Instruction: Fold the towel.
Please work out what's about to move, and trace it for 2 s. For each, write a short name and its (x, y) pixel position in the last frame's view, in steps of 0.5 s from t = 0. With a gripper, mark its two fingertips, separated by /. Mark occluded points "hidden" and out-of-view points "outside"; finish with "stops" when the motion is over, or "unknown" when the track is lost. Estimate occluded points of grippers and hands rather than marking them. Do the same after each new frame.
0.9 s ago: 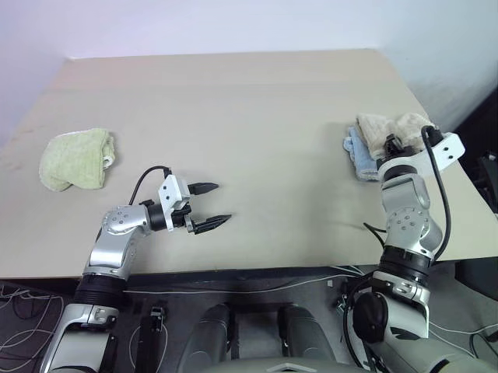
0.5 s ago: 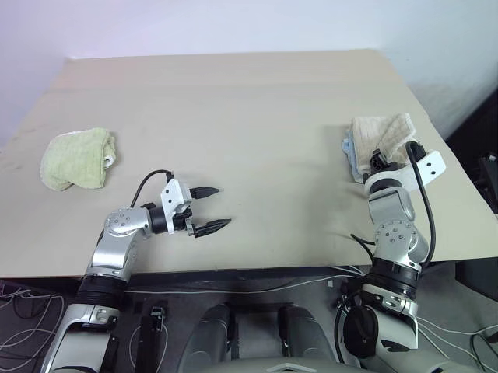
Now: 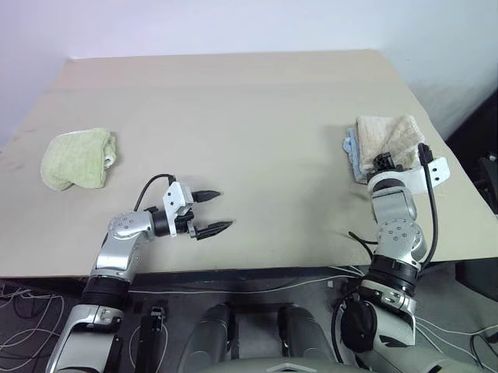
left gripper: (221, 194)/(233, 222) (219, 197)/(231, 225) (225, 189)/(236, 218) (225, 182)/(237, 211) (217, 183)/(230, 211)
right gripper: (387, 153)/(392, 152) (393, 140)/(406, 150) (392, 147)/(417, 161) (377, 164)/(412, 164) (323, 170)/(352, 152)

